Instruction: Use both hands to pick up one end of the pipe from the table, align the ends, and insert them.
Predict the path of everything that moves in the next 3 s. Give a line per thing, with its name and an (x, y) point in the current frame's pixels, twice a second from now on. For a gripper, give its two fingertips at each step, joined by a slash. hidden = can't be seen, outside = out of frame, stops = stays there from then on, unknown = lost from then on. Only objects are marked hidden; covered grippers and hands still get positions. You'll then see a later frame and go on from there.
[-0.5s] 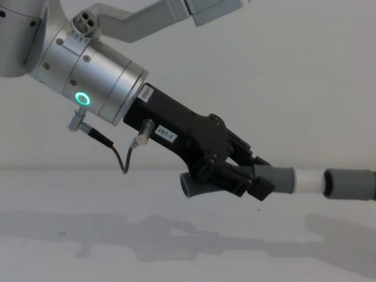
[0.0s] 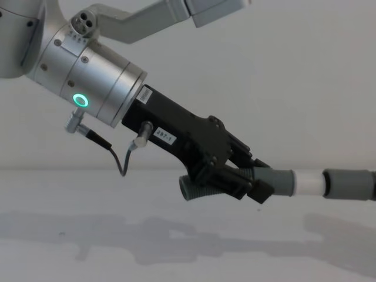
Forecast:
grey corrugated pipe with grey socket: (350, 184) (348, 188) (346, 192) (345, 194) (346, 191) (347, 189) (348, 188)
left gripper: (267, 196)/(269, 171) (271, 195)/(272, 170) (274, 194)/(275, 169) (277, 193)/(277, 167) stops
right gripper: outside outside (368, 200)/(369, 184) (368, 199)/(369, 184) (370, 197)/(370, 181) (372, 194)/(372, 179) (373, 193)/(373, 178)

